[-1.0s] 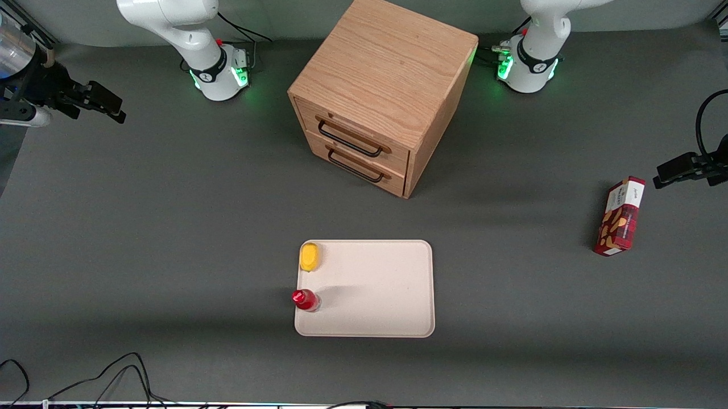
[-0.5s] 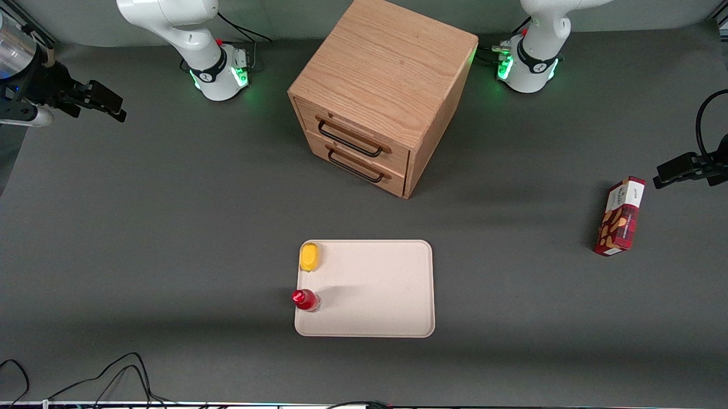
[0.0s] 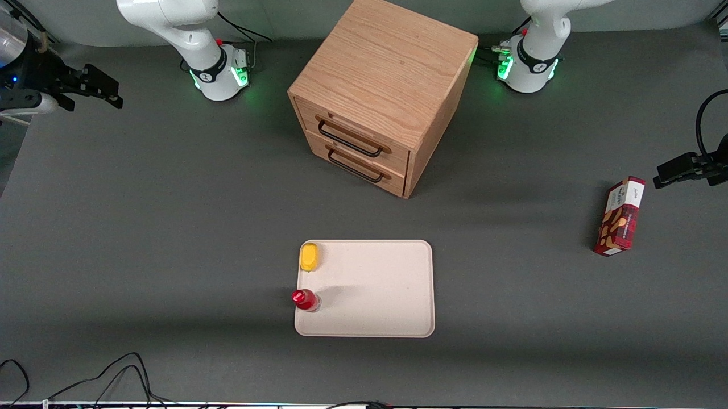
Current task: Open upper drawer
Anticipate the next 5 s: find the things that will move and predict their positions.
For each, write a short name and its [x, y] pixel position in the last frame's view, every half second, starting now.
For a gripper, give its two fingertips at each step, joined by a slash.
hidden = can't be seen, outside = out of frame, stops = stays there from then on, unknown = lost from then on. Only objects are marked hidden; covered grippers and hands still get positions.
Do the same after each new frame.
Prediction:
upper wooden drawer with black handle: [374, 100] [374, 100] [374, 100] [374, 100] [374, 100] [374, 100] [374, 100] [371, 105] [361, 123] [347, 145] [337, 163]
gripper: [77, 108]/[121, 105] [156, 114]/[192, 92] [237, 145]/[260, 112] [303, 160]/[322, 126] [326, 170]/[344, 139] [332, 168]/[350, 138] [335, 170]/[353, 140] [334, 173]/[351, 143] [319, 201]/[339, 173] [303, 224]/[324, 197] [287, 241]/[309, 214]

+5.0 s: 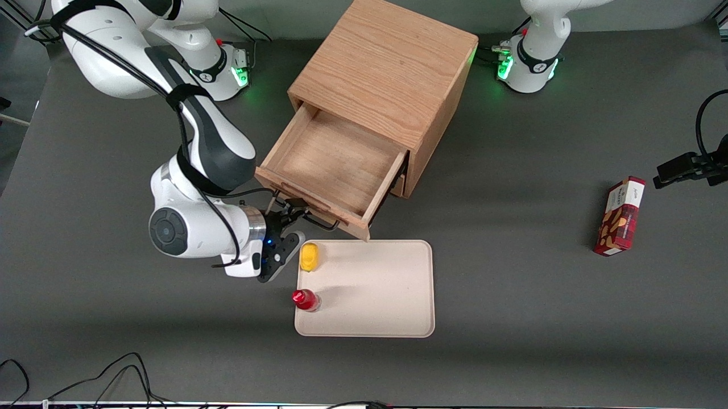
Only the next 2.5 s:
upper wooden drawer with black handle: [337, 162] [329, 174] stops
gripper: [287, 240]/[309, 214] [277, 253]/[298, 224] [266, 255]/[286, 224] [202, 196]/[242, 172] [89, 125]/[137, 123] [105, 115]/[145, 119]

